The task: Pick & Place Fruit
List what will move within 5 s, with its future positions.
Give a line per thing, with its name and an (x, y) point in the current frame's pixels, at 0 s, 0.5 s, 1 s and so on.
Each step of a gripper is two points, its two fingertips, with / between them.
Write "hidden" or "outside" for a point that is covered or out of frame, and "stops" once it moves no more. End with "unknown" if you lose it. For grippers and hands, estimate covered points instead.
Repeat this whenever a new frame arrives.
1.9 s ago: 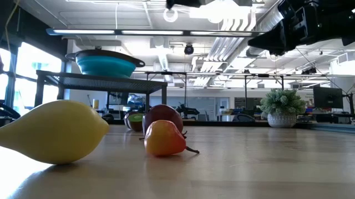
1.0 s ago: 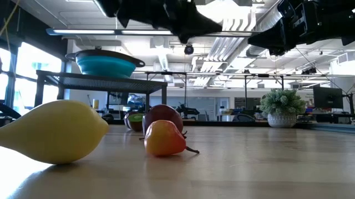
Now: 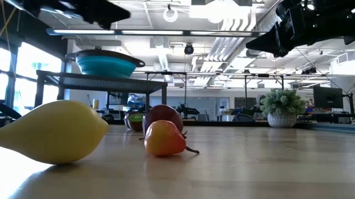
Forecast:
dark red apple: (163, 123) (163, 123) (163, 123) (163, 123) (163, 123) (163, 123) (163, 123) (163, 123) (164, 123) (167, 123) (170, 123)
small red pear: (159, 129) (159, 129) (159, 129) (159, 129) (159, 129) (159, 129) (159, 129) (158, 129) (156, 129) (152, 128) (146, 127)
robot's left gripper: (132, 14)/(131, 14) (95, 1)/(94, 0) (79, 9)/(78, 8) (79, 10)/(78, 9) (79, 10)/(78, 9) (79, 10)/(78, 9) (79, 10)/(78, 9) (78, 13)/(77, 12) stops
robot's right gripper: (246, 45)/(246, 45) (246, 45)/(246, 45) (245, 39)/(245, 39) (244, 18)/(244, 18) (209, 8)/(209, 8) outside (163, 19)/(163, 19) (153, 111)/(153, 111) (161, 119)/(161, 119) (159, 116)/(159, 116) (163, 119)/(163, 119)

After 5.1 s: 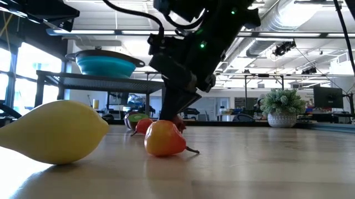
small red pear: (145, 127) (135, 126) (137, 126) (139, 127) stops
robot's left gripper: (78, 13)/(77, 12) (78, 15)/(76, 14) (78, 16)/(76, 15) (77, 16)/(76, 15) (77, 16)/(76, 15) (77, 15)/(76, 14) (81, 17)/(79, 16) (98, 28)/(96, 27) (111, 35)/(110, 34) (119, 40)/(119, 39) (138, 56)/(137, 55)
robot's right gripper: (163, 119)/(163, 119) (163, 119)/(163, 119) (153, 97)/(153, 97) (175, 66)/(175, 66) (176, 71)/(180, 72) (196, 73)/(200, 74) (214, 68)/(214, 68) (213, 45)/(213, 45) (240, 22)/(240, 22) (261, 10)/(261, 11) (269, 23)/(269, 23)

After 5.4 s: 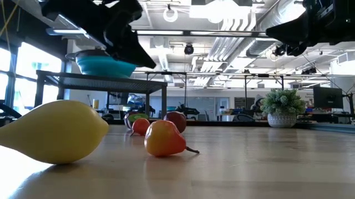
dark red apple: (175, 122) (175, 122) (175, 122) (175, 122) (175, 122) (175, 122) (175, 122) (175, 122) (174, 122) (170, 122) (166, 122)
robot's left gripper: (154, 66)/(154, 66) (159, 64)/(159, 63) (158, 66)/(158, 66) (154, 76)/(159, 70) (153, 79)/(160, 70) (165, 101)/(174, 96) (170, 113)/(181, 110) (171, 117)/(182, 114) (172, 123)/(184, 121) (171, 127)/(183, 126) (165, 132)/(176, 134)

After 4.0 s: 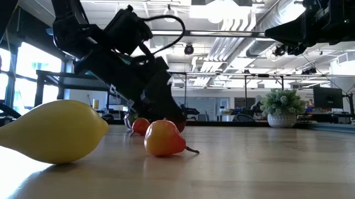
dark red apple: (174, 122) (170, 122) (166, 122) (161, 122) (157, 122) (157, 122) (161, 102) (155, 52) (137, 20) (123, 28) (122, 42)
kiwi half: (138, 122) (139, 122) (140, 122) (142, 122) (144, 122) stops
robot's left gripper: (172, 123)/(184, 121) (171, 127)/(183, 126) (165, 132)/(176, 134) (164, 133)/(175, 135) (165, 134)/(172, 135) (166, 133)/(173, 135) (172, 119)/(179, 118) (174, 61)/(179, 53) (149, 23)/(156, 20) (125, 28)/(134, 31) (125, 50)/(133, 51)

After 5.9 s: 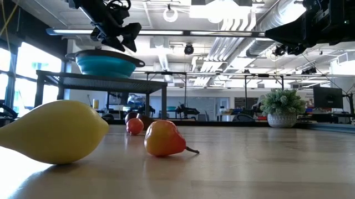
robot's left gripper: (125, 51)/(135, 51) (144, 45)/(147, 43) (150, 27)/(151, 26) (133, 20)/(133, 20) (108, 33)/(108, 33) (114, 68)/(114, 68) (113, 81)/(113, 81) (117, 86)/(124, 82) (114, 94)/(130, 87) (115, 103)/(133, 98) (119, 120)/(137, 118)
robot's right gripper: (265, 34)/(265, 34) (265, 34)/(265, 34) (265, 34)/(265, 34) (265, 33)/(265, 33) (265, 33)/(265, 33) (265, 32)/(265, 32) (265, 30)/(265, 30) (265, 30)/(265, 30) (265, 30)/(265, 30) (265, 28)/(265, 28) (265, 26)/(265, 26)

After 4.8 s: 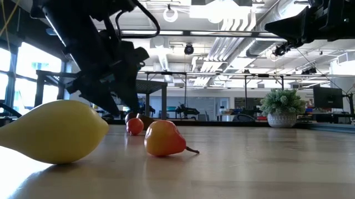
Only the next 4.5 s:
small red pear: (135, 126) (135, 126) (135, 126) (135, 126) (135, 126) (135, 126) (134, 126) (130, 114) (131, 60) (123, 25)
robot's left gripper: (119, 114)/(137, 110) (127, 126)/(145, 123) (129, 131)/(148, 130) (129, 132)/(148, 130) (129, 132)/(148, 131) (132, 132)/(143, 131) (133, 132)/(143, 131) (130, 120)/(139, 119) (132, 69)/(139, 63) (126, 32)/(131, 25)

